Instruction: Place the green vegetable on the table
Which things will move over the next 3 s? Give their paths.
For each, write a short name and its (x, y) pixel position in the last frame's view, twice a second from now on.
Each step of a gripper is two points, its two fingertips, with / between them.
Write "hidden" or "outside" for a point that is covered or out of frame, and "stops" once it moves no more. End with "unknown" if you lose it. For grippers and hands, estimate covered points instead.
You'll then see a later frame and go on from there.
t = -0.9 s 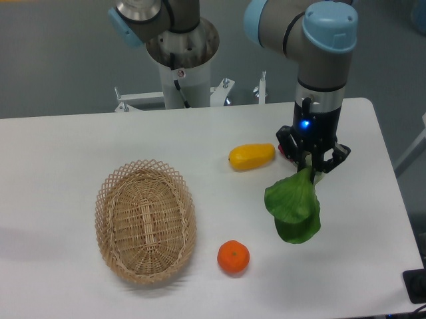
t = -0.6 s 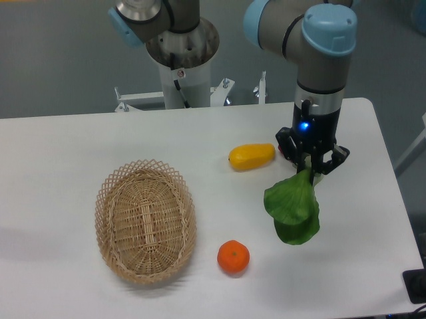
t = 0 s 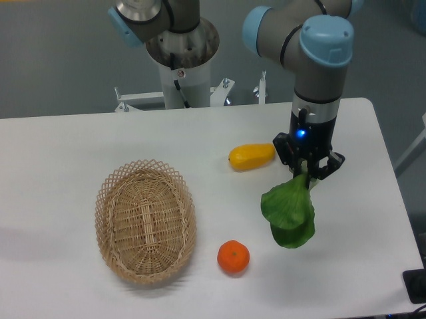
green leafy vegetable: (291, 209) (284, 226) (285, 249) (284, 251) (284, 252) (287, 252) (288, 253)
gripper: (309, 187)/(296, 181) (302, 203)/(290, 197) (308, 228)/(298, 220) (304, 230)/(294, 223) (315, 234)/(286, 213) (335, 239)/(301, 218) (359, 214)/(321, 194)

